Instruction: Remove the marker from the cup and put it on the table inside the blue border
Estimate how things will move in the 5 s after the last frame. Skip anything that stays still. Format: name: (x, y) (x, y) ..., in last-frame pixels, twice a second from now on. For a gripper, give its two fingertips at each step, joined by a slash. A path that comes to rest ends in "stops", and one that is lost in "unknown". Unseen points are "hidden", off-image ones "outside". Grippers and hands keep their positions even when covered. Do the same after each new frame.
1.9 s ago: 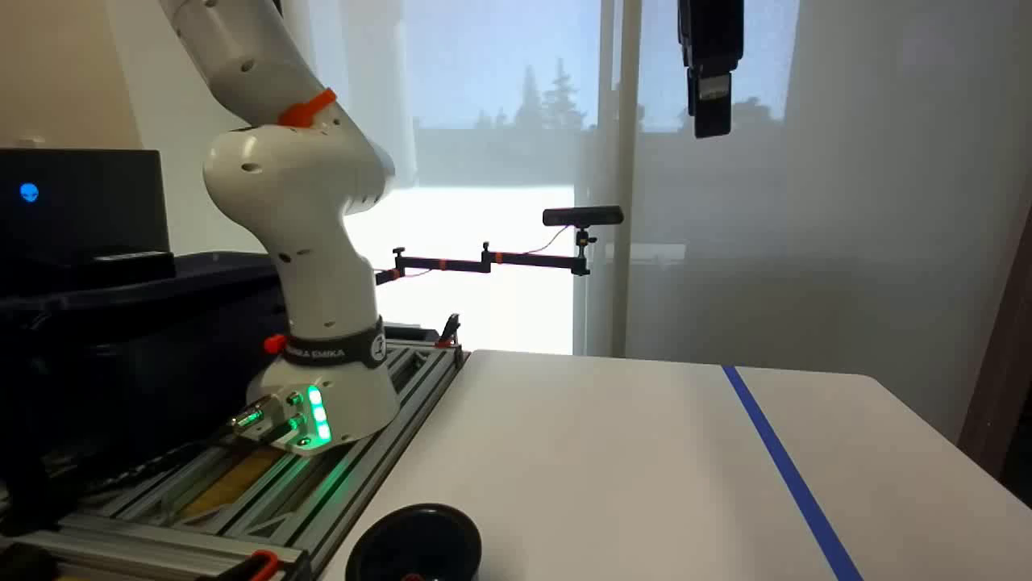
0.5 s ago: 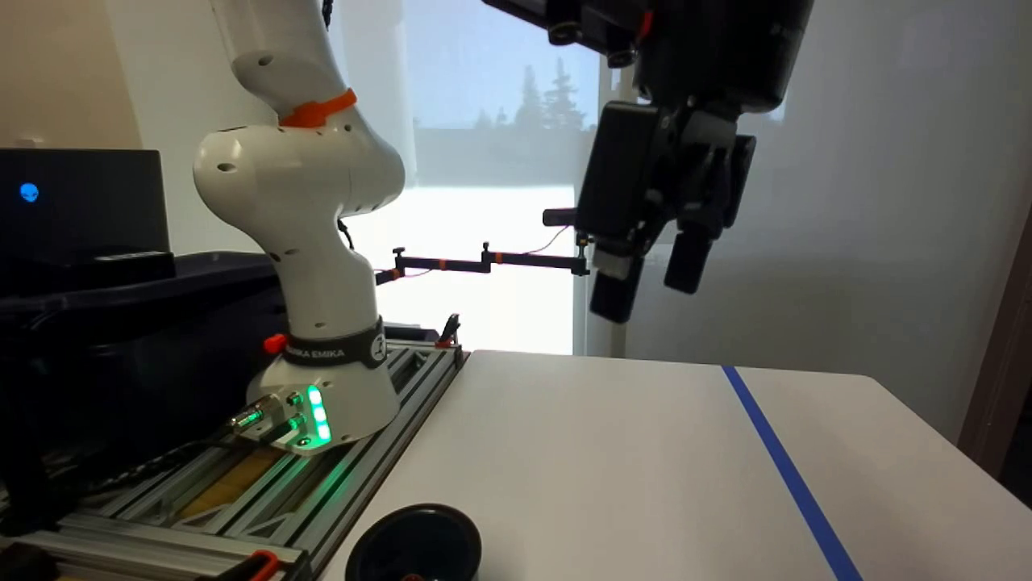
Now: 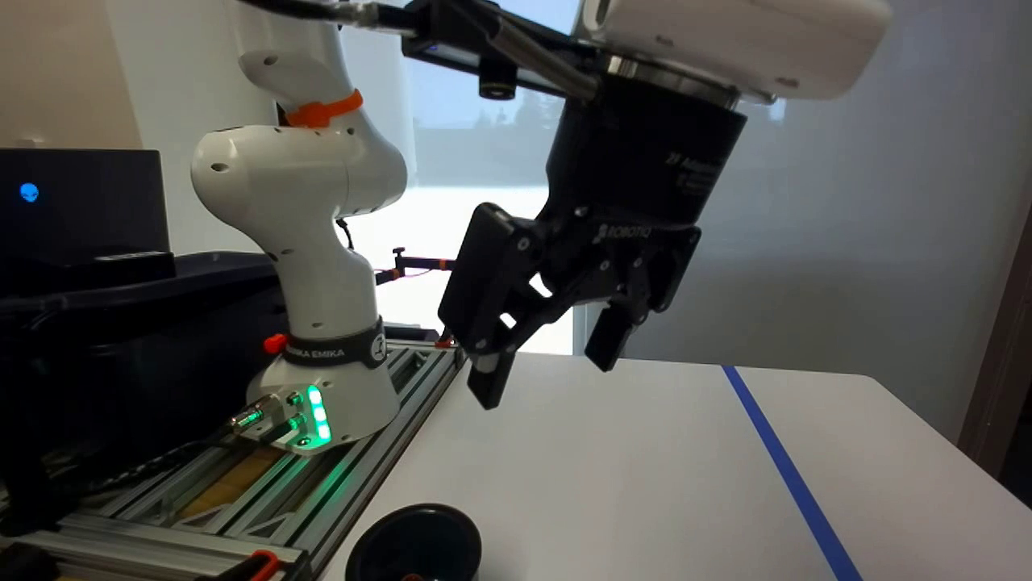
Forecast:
gripper: (480, 398)/(589, 366) (442, 470)/(557, 414) (421, 498)/(539, 437) (359, 569)/(486, 502) outside/(480, 517) outside/(472, 532) outside/(445, 559) outside/(434, 571) outside outside (373, 551)/(397, 540)

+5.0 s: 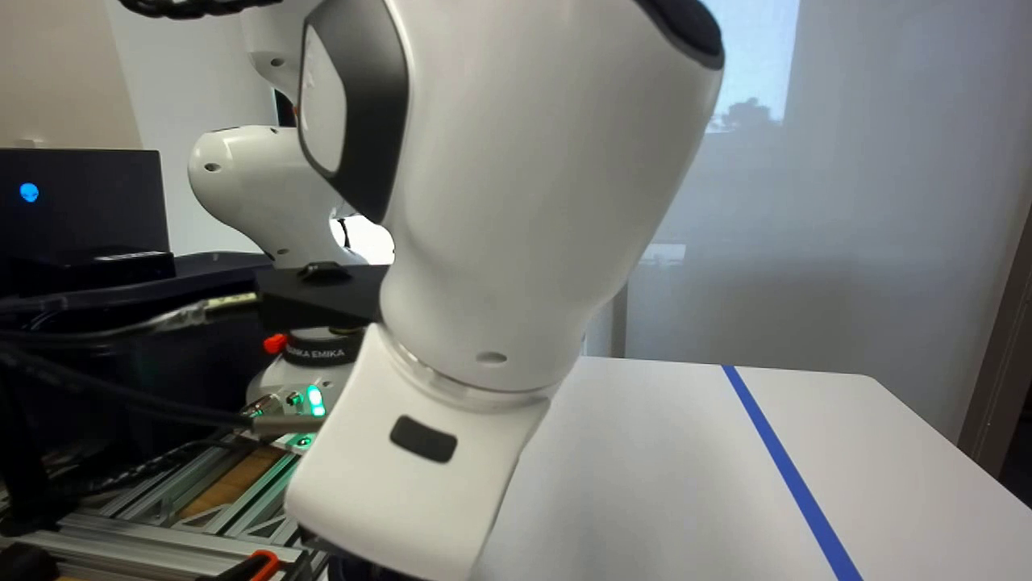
red and white marker: hidden hidden (519, 415) (533, 458) (542, 519) (512, 562) (473, 579) (463, 579) stops
gripper: (373, 551)/(397, 540) (387, 464)/(410, 455) (489, 407)/(508, 398) (526, 460)/(541, 450) (535, 532)/(548, 520) outside outside outside/(530, 556) (510, 577)/(539, 483) (492, 504)/(495, 422) (548, 481)/(547, 405)

